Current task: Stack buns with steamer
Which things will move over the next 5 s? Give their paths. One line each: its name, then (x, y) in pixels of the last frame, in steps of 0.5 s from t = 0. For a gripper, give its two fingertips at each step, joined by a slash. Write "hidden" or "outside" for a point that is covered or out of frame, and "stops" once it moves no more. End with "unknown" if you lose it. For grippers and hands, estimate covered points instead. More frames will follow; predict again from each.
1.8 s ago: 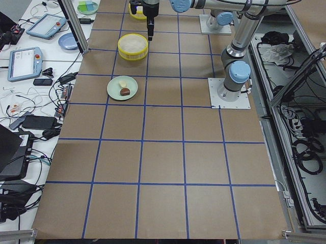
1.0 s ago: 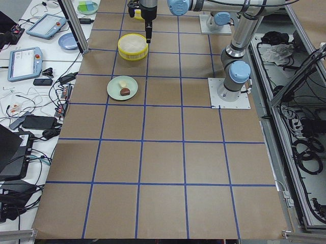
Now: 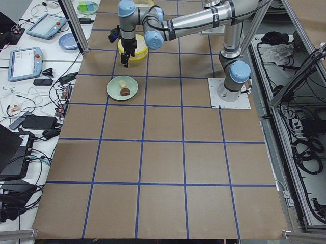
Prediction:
pale cream bun: (123, 84) (123, 84) (121, 78) (120, 72) (118, 65) (123, 55) (127, 46) (126, 47) (126, 48) hidden hidden
yellow steamer tray: (140, 11) (141, 9) (142, 8) (142, 7) (142, 7) (141, 5) (140, 4) (139, 4) (139, 4) (137, 10) (134, 19)
robot's left gripper: (127, 67)/(133, 58) (120, 81)/(128, 73) (118, 87)/(127, 80) (121, 86)/(123, 84) (117, 69)/(118, 68) (122, 49)/(122, 48) (128, 46)/(128, 45) (130, 49)/(128, 42) (130, 49)/(128, 37) (128, 51)/(126, 39) (123, 66)/(123, 56)
robot's right gripper: outside outside (141, 2)/outside (141, 3)/(141, 1) (141, 0)/outside outside outside outside outside outside (136, 14)/(136, 13)

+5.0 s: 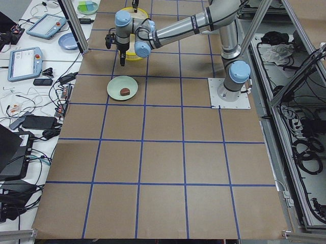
brown bun: (125, 92) (125, 92) (125, 92) (125, 92) (121, 79) (122, 65) (127, 49) (133, 35) (135, 41) stops
yellow steamer tray: (134, 19) (133, 25) (133, 32) (132, 38) stops
robot's left gripper: (123, 66)/(123, 55) (123, 85)/(122, 74) (126, 94)/(124, 83) (126, 94)/(124, 90) (120, 84)/(120, 82) (120, 57)/(120, 56) (127, 39)/(127, 38) (133, 36)/(131, 31) (134, 37)/(129, 25) (133, 36)/(128, 24) (130, 44)/(128, 33)
robot's right gripper: (136, 13)/(136, 13) (134, 27)/(135, 27) (136, 30)/(137, 30) (138, 31)/(138, 30) (138, 32)/(139, 30) (137, 28)/(140, 23) (144, 3)/outside outside stops

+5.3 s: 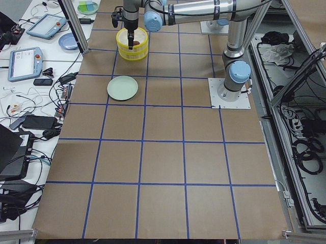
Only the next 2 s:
robot's left gripper: (130, 49)/(130, 38) (136, 51)/(137, 41) (139, 47)/(140, 37) (142, 46)/(143, 36) (144, 45)/(145, 35)

